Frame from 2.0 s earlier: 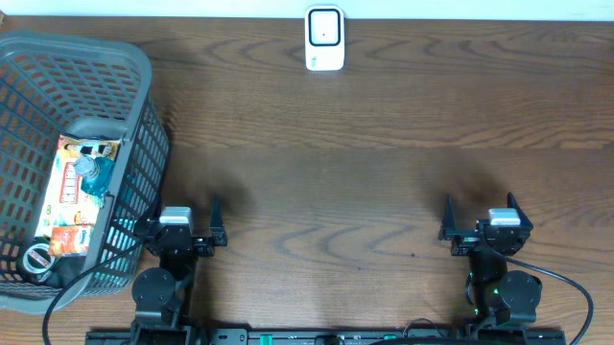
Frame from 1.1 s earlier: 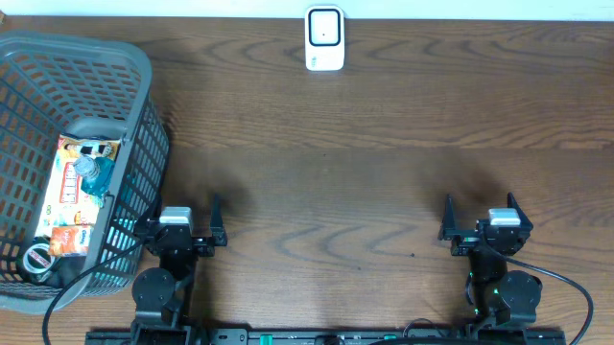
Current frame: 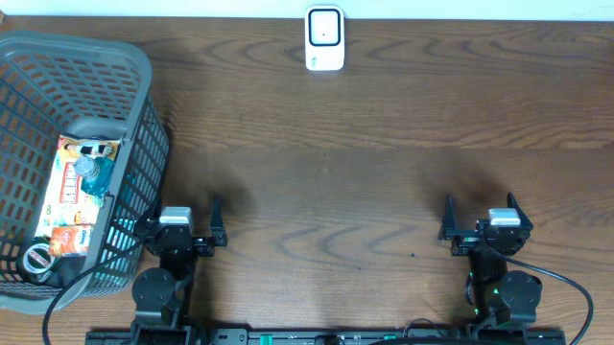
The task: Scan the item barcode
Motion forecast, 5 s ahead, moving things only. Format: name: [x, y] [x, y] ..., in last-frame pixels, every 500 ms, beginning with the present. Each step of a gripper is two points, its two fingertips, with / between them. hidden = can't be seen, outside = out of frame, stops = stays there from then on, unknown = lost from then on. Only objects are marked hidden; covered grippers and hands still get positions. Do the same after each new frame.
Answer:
robot's left gripper: [162, 196]/[214, 197] [162, 196]/[214, 197] [162, 196]/[214, 197] [192, 192]/[239, 204] [185, 169]/[239, 192] [149, 54]/[217, 69] [103, 43]/[165, 28] [36, 150]/[20, 90] [66, 178]/[43, 124] [107, 187]/[76, 147] [117, 194]/[98, 169]

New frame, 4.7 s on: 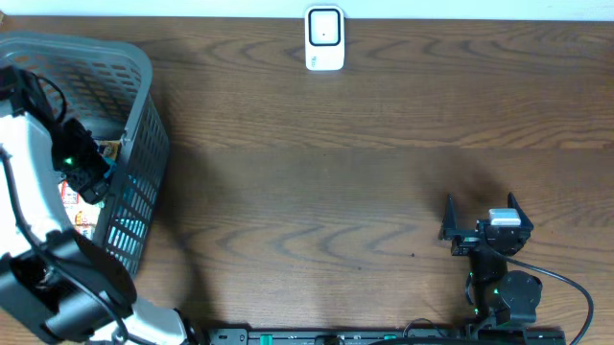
blue mouthwash bottle: [95, 175] hidden hidden hidden hidden hidden [75, 69] [213, 84] [297, 138] [319, 162] [322, 165]
robot's left gripper: [121, 192]/[93, 157] [114, 194]/[101, 174] [109, 192]/[105, 179] [108, 214]/[104, 180] [109, 202]/[108, 191] [80, 171]/[78, 156] [48, 98]/[41, 77] [221, 88]/[230, 72] [286, 140]/[301, 136] [313, 149]/[327, 154] [310, 152]/[333, 163]

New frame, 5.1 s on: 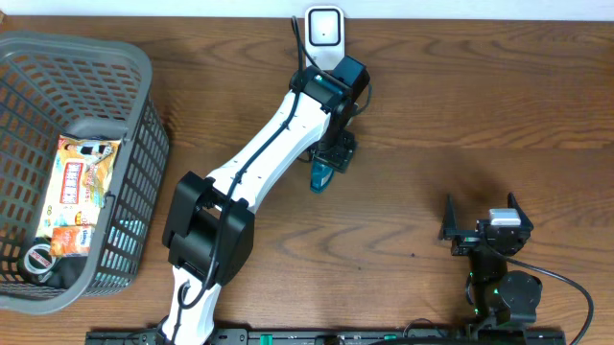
small orange tissue pack: [71, 240] [71, 240] [71, 240] [71, 240] [71, 240] hidden hidden [69, 97] [204, 70] hidden hidden
robot's left gripper: [304, 150]/[338, 166] [279, 85]/[333, 107] [1, 132]/[56, 80] [30, 235]/[42, 181] [67, 266]/[71, 219] [79, 267]/[84, 225] [77, 257]/[80, 239] [48, 165]/[44, 143] [223, 88]/[234, 73] [251, 129]/[273, 121] [258, 170]/[278, 166]

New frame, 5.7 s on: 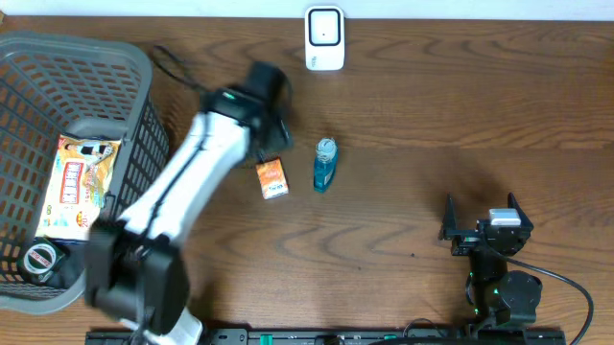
teal wipes packet: hidden hidden hidden hidden hidden hidden [84, 230] [86, 127] [267, 113] [379, 125] [376, 145]
robot's left gripper: [233, 148]/[273, 133] [63, 119]/[102, 73] [56, 211]/[77, 166] [102, 239]/[121, 207] [124, 247]/[129, 239] [118, 244]/[118, 243] [80, 214]/[80, 212] [109, 120]/[110, 119] [294, 119]/[296, 118] [388, 157]/[389, 158] [374, 180]/[375, 181]

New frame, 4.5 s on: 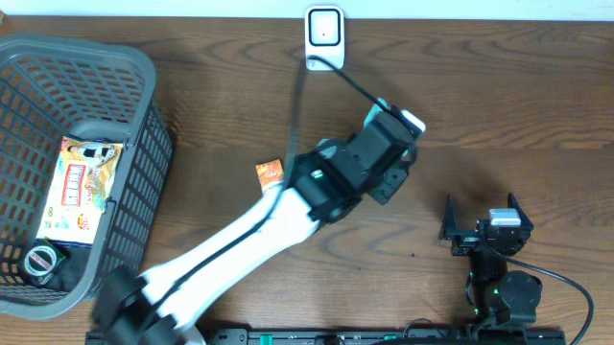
teal wipes packet: [379, 125] [376, 145] [372, 162] [368, 178] stops
yellow snack bag: [80, 191] [80, 191] [80, 191] [80, 191] [80, 191] [80, 191] [73, 193] [65, 178] [82, 102] [232, 55] [387, 81]
robot's left gripper: [388, 157]/[389, 158] [374, 180]/[375, 181] [370, 145]/[387, 164] [173, 56]/[242, 65] outside/[46, 112] [54, 177]/[101, 154] [69, 195]/[104, 181] [74, 180]/[76, 179] [29, 104]/[30, 103] [232, 43]/[234, 44] [409, 82]/[411, 82]

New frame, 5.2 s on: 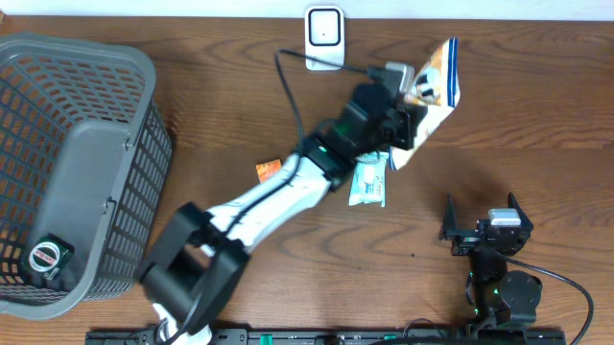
yellow snack bag: [427, 103] [427, 150] [428, 160] stops
robot's left gripper: [422, 106]/[424, 107] [414, 141]/[424, 141] [422, 112]/[447, 117] [261, 29]/[316, 30] [3, 145]/[54, 95] [0, 236]/[32, 186] [10, 282]/[37, 233] [36, 286]/[62, 242] [41, 285]/[65, 242] [45, 276]/[68, 232] [57, 263]/[78, 223]

